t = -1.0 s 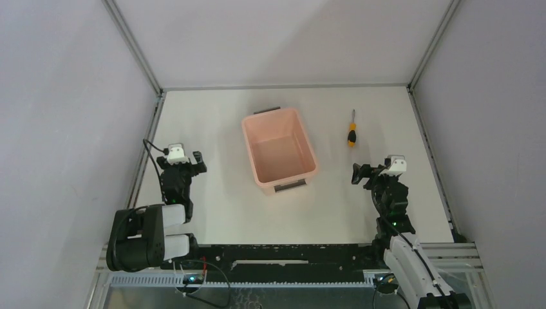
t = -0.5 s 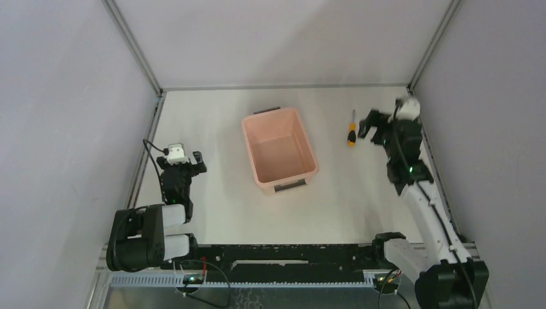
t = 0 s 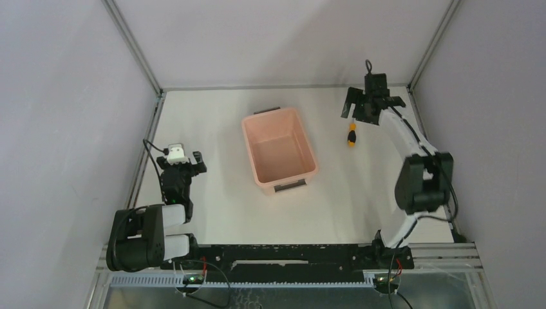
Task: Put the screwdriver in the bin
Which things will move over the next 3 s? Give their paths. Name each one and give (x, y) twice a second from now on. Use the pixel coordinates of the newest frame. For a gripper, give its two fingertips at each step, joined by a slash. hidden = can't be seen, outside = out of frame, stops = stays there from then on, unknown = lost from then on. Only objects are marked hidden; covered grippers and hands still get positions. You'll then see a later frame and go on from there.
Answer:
yellow and black screwdriver: (352, 131) (352, 131) (353, 129) (346, 102) (287, 127) (282, 151) (282, 161)
right gripper: (344, 117)/(365, 121) (340, 135)/(362, 139) (349, 137)/(356, 139) (341, 113)/(350, 114) (287, 140)/(296, 139) (280, 162)/(288, 160) (278, 170)/(288, 168)

